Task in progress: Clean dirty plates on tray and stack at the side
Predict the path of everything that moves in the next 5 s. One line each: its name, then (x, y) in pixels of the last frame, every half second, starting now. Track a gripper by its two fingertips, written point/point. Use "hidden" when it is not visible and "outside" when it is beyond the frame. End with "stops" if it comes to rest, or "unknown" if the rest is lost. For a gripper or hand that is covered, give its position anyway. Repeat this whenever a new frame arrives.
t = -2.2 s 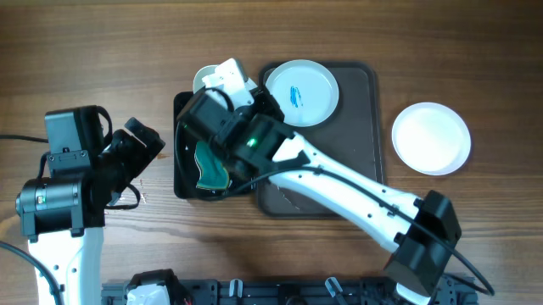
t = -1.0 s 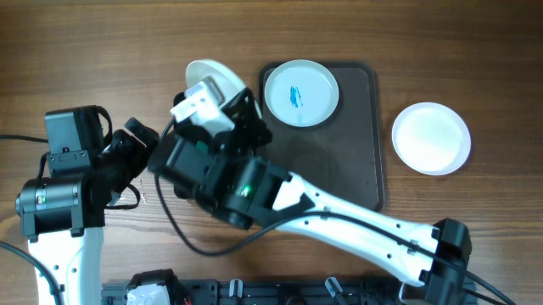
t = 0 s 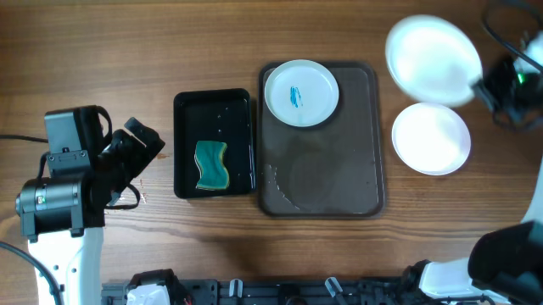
white plate: (434, 61) (438, 135) (432, 138) stops
white plate with blue marks: (301, 93) (301, 93) (301, 93) (303, 98) (312, 134) (317, 161) (317, 164) (317, 164) (317, 159) (317, 156) (313, 157)
green and yellow sponge: (211, 165) (211, 165) (211, 165) (211, 165) (211, 165) (211, 165) (211, 167) (211, 170) (239, 131) (304, 144) (297, 154)
robot's left gripper: (122, 171)/(154, 135) (122, 168)/(153, 132) (121, 167)/(153, 131) (124, 167)/(155, 131) (133, 166)/(167, 135) (178, 164)/(211, 148) (210, 162)/(211, 162) (208, 169)/(220, 165) (211, 143)/(211, 143) (318, 140)/(318, 140) (283, 157)/(283, 157)
robot's right gripper: (468, 84)/(469, 84) (461, 148)/(473, 161) (350, 78)/(373, 80) (336, 95)/(343, 95) (366, 113)/(366, 113) (353, 174)/(361, 177) (365, 157)/(381, 160) (359, 167)/(375, 172) (353, 159)/(359, 160) (354, 161)/(355, 161) (350, 164)/(350, 164)

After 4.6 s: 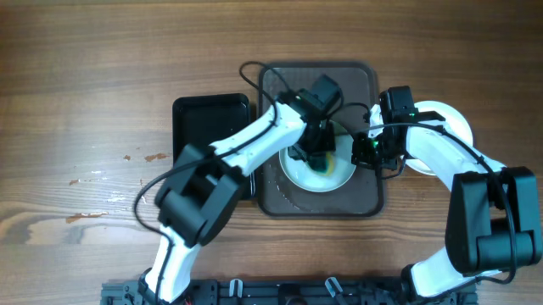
green and yellow sponge: (322, 155) (291, 154) (341, 141) (305, 155) (312, 141) (323, 131) (319, 135) (316, 137) (316, 136) (316, 135) (304, 152)
robot's left gripper: (323, 153)/(323, 153) (281, 156)/(282, 156) (345, 145)/(345, 145) (299, 164)/(299, 164) (315, 140)/(315, 140) (322, 134)/(322, 134) (319, 137)/(319, 137) (307, 147)/(307, 147) (309, 141)/(310, 141) (314, 139)/(314, 139) (298, 160)/(299, 160)
robot's right gripper: (355, 162)/(355, 162) (348, 165)/(349, 165) (357, 165)/(358, 165) (344, 171)/(344, 171) (355, 170)/(355, 170) (355, 168)/(355, 168) (354, 167)/(354, 167) (353, 159)/(353, 159) (357, 150)/(358, 150) (362, 151)/(363, 151) (357, 149)/(357, 149)

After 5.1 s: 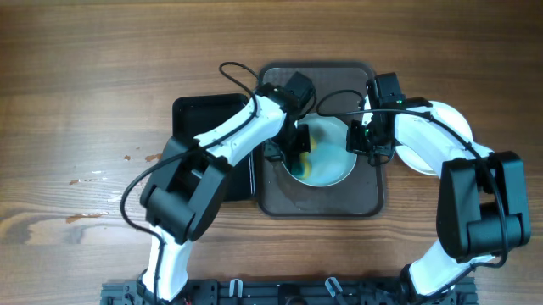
white plate with blue marks: (320, 149) (318, 146) (318, 146) (318, 146) (319, 146) (327, 143) (306, 133) (242, 114) (222, 109) (265, 100) (357, 113)
green and yellow sponge: (300, 156) (321, 124) (318, 130) (315, 137) (327, 128) (254, 134) (208, 149) (203, 175) stops
robot's left gripper: (297, 158)/(297, 158) (319, 130)/(319, 130) (306, 136)/(306, 136) (310, 159)/(310, 159) (328, 133)/(328, 133) (296, 158)/(296, 158) (199, 172)/(202, 170) (114, 177)/(151, 143) (93, 186)/(127, 146) stops
robot's right gripper: (355, 150)/(356, 150) (356, 149)/(356, 150) (355, 150)/(356, 150) (355, 150)/(356, 150) (355, 150)/(356, 150) (357, 151)/(357, 151) (339, 118)/(339, 118) (275, 109)/(275, 109) (238, 99)/(238, 99) (259, 102)/(259, 102) (485, 111)/(485, 111)

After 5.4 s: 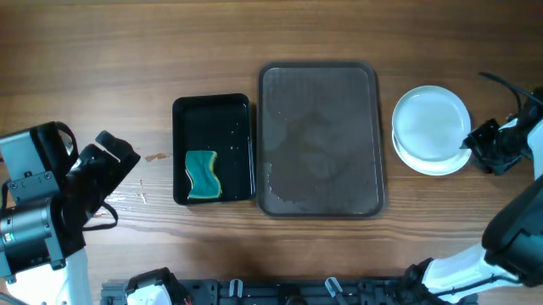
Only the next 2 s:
robot's left gripper: (93, 186)/(127, 146) (93, 186)/(127, 146) (93, 186)/(127, 146) (93, 186)/(127, 146) (134, 154)/(173, 147)
robot's right gripper: (463, 148)/(472, 161) (408, 151)/(444, 164) (382, 161)/(423, 159) (383, 156)/(423, 154) (383, 156)/(423, 154)

